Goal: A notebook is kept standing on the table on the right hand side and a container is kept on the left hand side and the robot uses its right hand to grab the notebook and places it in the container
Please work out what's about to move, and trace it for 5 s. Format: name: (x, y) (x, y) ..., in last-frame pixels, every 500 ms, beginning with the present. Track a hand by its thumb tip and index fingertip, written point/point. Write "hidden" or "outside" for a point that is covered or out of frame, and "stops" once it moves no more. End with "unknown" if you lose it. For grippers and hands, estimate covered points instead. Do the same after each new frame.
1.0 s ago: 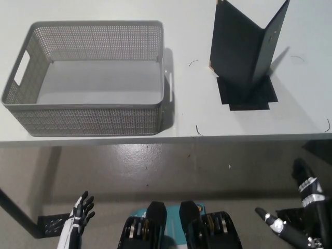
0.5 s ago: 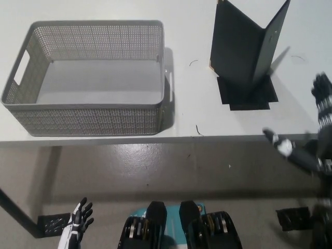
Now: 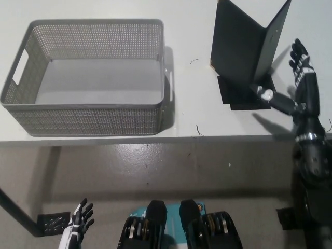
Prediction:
black notebook: (247, 49) (239, 48) (218, 40) (214, 35) (218, 13) (190, 3) (147, 28) (128, 66) (124, 83) (123, 85) (119, 87)
left robot hand: (79, 211)/(86, 199) (80, 216)/(87, 204) (80, 221)/(88, 208) (80, 228)/(88, 216) (80, 234)/(88, 222) (82, 235)/(90, 222) (85, 234)/(93, 221) (89, 234)/(97, 221) (92, 234)/(99, 221) (93, 231)/(100, 219) (91, 215)/(99, 201)
right robot hand: (251, 86)/(297, 39) (232, 56)/(270, 25) (221, 17)/(237, 4) (228, 2)/(245, 0) outside outside (134, 0)/(160, 0) (120, 0)/(156, 0) outside (243, 58)/(294, 4) (259, 181)/(303, 131)

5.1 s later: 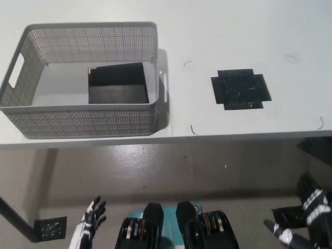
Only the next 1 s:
left robot hand: (91, 211)/(99, 196) (91, 193)/(99, 177) (92, 190)/(101, 174)
right robot hand: (265, 222)/(306, 173) (239, 224)/(269, 178) (239, 226)/(266, 179)

